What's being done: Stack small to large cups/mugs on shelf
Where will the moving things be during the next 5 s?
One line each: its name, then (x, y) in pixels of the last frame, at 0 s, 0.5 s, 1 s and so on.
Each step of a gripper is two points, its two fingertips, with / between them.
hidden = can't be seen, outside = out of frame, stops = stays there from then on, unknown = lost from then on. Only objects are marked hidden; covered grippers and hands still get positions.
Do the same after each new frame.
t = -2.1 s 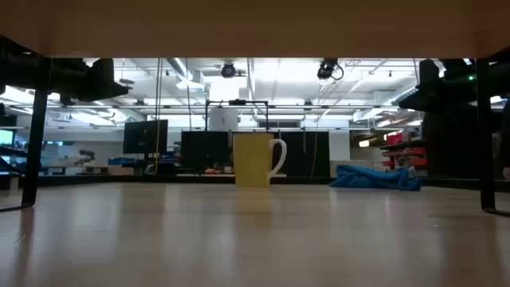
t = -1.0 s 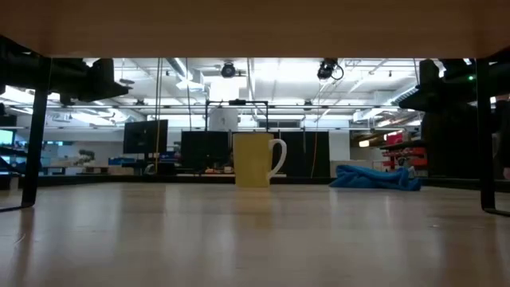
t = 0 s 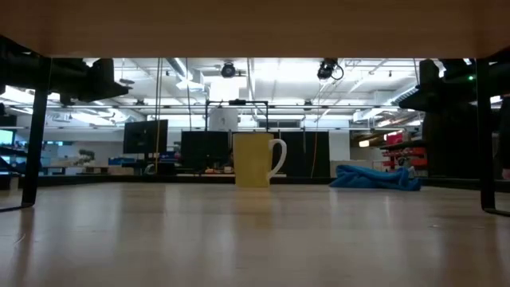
left gripper: (129, 91)/(124, 89) (129, 91)/(124, 89) (129, 91)/(124, 89) (129, 91)/(124, 89) (132, 82)/(128, 81) stops
right gripper: (398, 104)/(403, 104) (398, 104)/(403, 104) (397, 100)/(402, 99) (395, 71)/(400, 70) outside outside outside (275, 92)/(280, 95) (272, 117)/(277, 121) (269, 130)/(276, 132) (269, 140)/(276, 141)

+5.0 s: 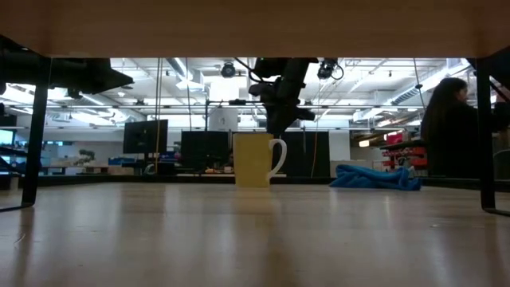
yellow mug with white handle: (257, 159) (257, 159) (255, 159) (254, 157) (252, 156) (266, 99) (295, 60) (321, 97) (309, 121) (302, 127) (303, 139)
right gripper: (269, 140)/(276, 141) (268, 141)/(274, 143) (266, 141)/(271, 142) (264, 139)/(268, 140) (261, 137)/(265, 138) (273, 81)/(276, 82) (298, 40)/(300, 42) (320, 71)/(322, 74) (317, 95)/(318, 98) (309, 99)/(311, 102) (310, 111)/(311, 114)

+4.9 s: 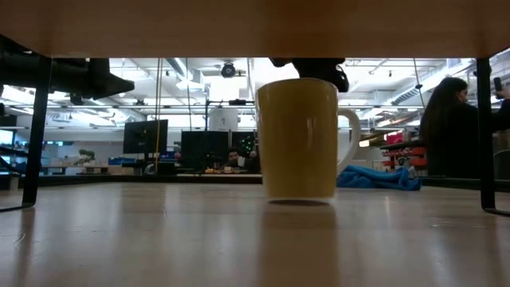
right gripper: (310, 111)/(312, 113) (308, 113)/(310, 115) (304, 113)/(307, 116) (303, 108)/(308, 114) (303, 97)/(308, 104) outside outside outside outside outside outside

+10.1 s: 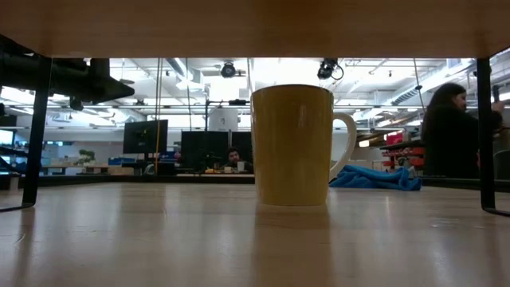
left gripper: (135, 92)/(130, 91) (135, 92)/(130, 91) (135, 92)/(130, 91) (135, 92)/(130, 91) (135, 92)/(130, 91) (135, 92)/(130, 91) (135, 89)/(130, 88) (135, 85)/(130, 84) (134, 77)/(129, 76) (134, 68)/(129, 67) (134, 68)/(129, 67)
right gripper: outside outside outside outside outside outside outside outside outside (284, 42)/(295, 69) (278, 55)/(290, 81)

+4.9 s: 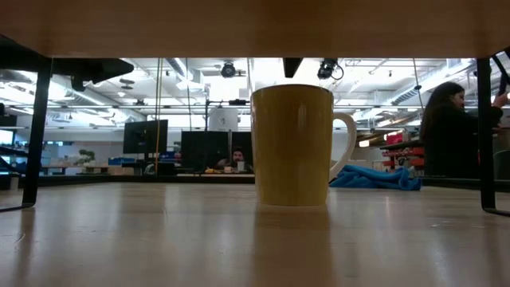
right gripper: (277, 51)/(289, 77) (279, 70)/(292, 93) (277, 75)/(292, 97) (272, 77)/(285, 99) (282, 102)/(286, 110) (278, 100)/(281, 108) (262, 94)/(264, 100) (261, 98)/(263, 103) (265, 101)/(267, 106) (272, 113)/(275, 117) (265, 115)/(269, 118)

